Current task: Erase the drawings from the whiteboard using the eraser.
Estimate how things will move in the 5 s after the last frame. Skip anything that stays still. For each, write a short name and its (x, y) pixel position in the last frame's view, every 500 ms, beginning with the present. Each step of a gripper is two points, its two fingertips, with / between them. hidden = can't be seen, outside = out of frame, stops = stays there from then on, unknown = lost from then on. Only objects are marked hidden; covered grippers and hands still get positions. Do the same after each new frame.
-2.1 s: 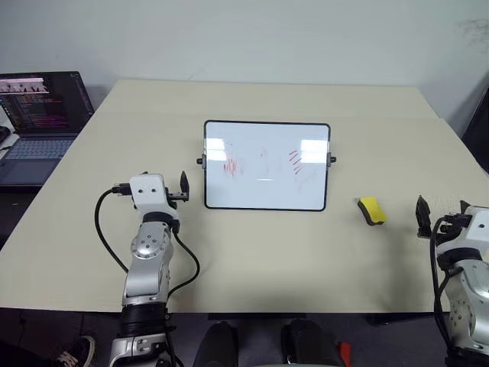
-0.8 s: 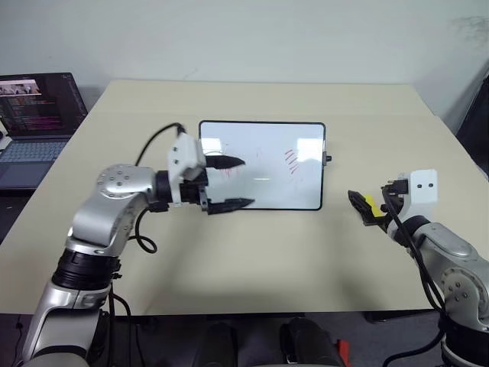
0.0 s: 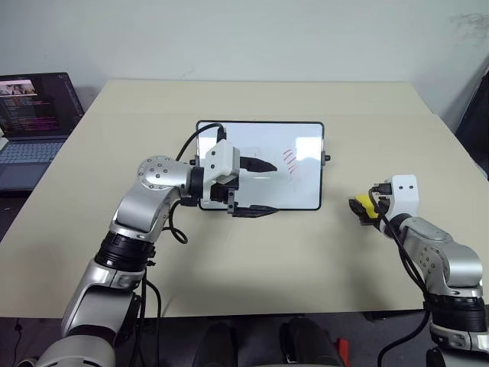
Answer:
yellow and black eraser: (370, 210) (367, 207) (350, 203) (294, 179) (228, 140) hidden hidden hidden hidden hidden hidden
left gripper: (277, 169)/(280, 210) (275, 171)/(279, 210) (242, 166)/(254, 198) (188, 156)/(211, 180) (168, 158)/(193, 180) (177, 160)/(201, 182) (182, 159)/(206, 181) (186, 159)/(209, 181) (189, 158)/(212, 181) stops
right gripper: (349, 200)/(381, 195) (352, 200)/(373, 197) (335, 198)/(356, 193) (279, 179)/(297, 170) (215, 145)/(228, 131) (209, 143)/(219, 129) (217, 142)/(225, 127) (224, 144)/(230, 127) (230, 145)/(235, 128) (218, 149)/(222, 132) (213, 147)/(218, 130)

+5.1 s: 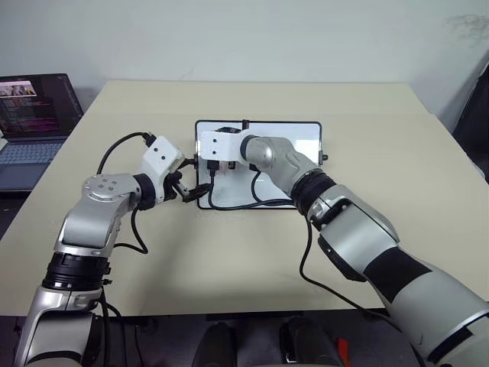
left gripper: (193, 161)/(213, 184) (194, 159)/(215, 183) (185, 153)/(209, 171) (186, 154)/(210, 172) (184, 165)/(207, 182) (180, 176)/(201, 196) (180, 185)/(199, 205) (183, 186)/(202, 207) stops
right gripper: (212, 146)/(217, 130) (210, 144)/(216, 128) (219, 144)/(224, 127) (239, 146)/(245, 130) (226, 164)/(231, 149) (218, 170)/(223, 154) (212, 163)/(216, 147) (220, 156)/(225, 141) (222, 152)/(226, 136) (223, 166)/(227, 150) (228, 173)/(232, 157)

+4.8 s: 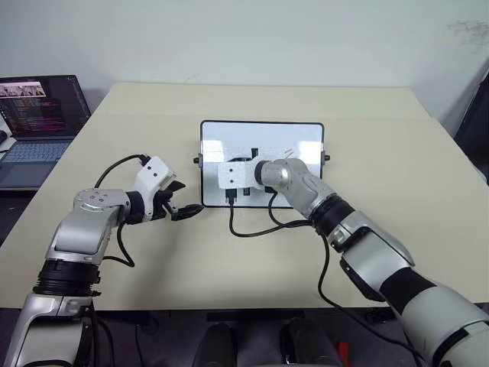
yellow and black eraser: hidden hidden (246, 148) hidden (284, 181) (307, 200) (299, 156) (296, 167) (290, 150) (292, 158) (296, 167)
left gripper: (186, 186)/(205, 206) (188, 187)/(206, 208) (189, 188)/(207, 209) (191, 187)/(209, 208) (202, 179)/(222, 203) (223, 164)/(239, 192) (234, 162)/(251, 187) (236, 163)/(251, 189) (234, 166)/(249, 191) stops
right gripper: (225, 176)/(229, 160) (231, 169)/(235, 153) (238, 160)/(242, 145) (246, 187)/(252, 172) (267, 183)/(283, 171) (291, 200)/(309, 190) (286, 158)/(303, 148) (286, 173)/(300, 159) (280, 154)/(295, 141) (282, 163)/(296, 149) (287, 172)/(301, 158)

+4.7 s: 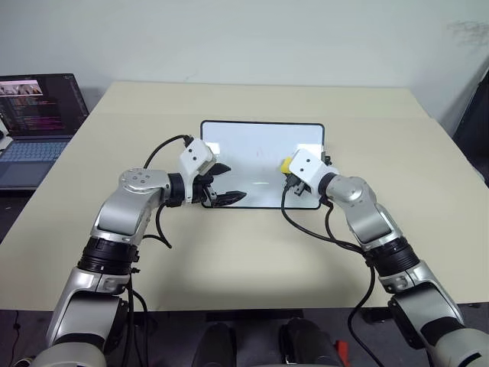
yellow and black eraser: (294, 168) (298, 166) (300, 172) (303, 154) (304, 151) (303, 158) (301, 171) (305, 175) (330, 185) (364, 204) (370, 209)
left gripper: (231, 169)/(247, 194) (231, 169)/(246, 194) (230, 168)/(245, 194) (229, 169)/(245, 195) (228, 170)/(244, 195) (228, 171)/(244, 195) (230, 171)/(246, 196) (235, 171)/(250, 198) (262, 173)/(272, 204) (301, 180)/(304, 215) (307, 186)/(309, 222)
right gripper: (284, 174)/(299, 160) (288, 171)/(303, 157) (290, 177)/(304, 164) (293, 158)/(308, 146) (294, 155)/(309, 142) (293, 162)/(307, 148) (291, 176)/(303, 161) (293, 179)/(306, 165) (316, 186)/(333, 176) (352, 201)/(372, 197) (358, 203)/(379, 200)

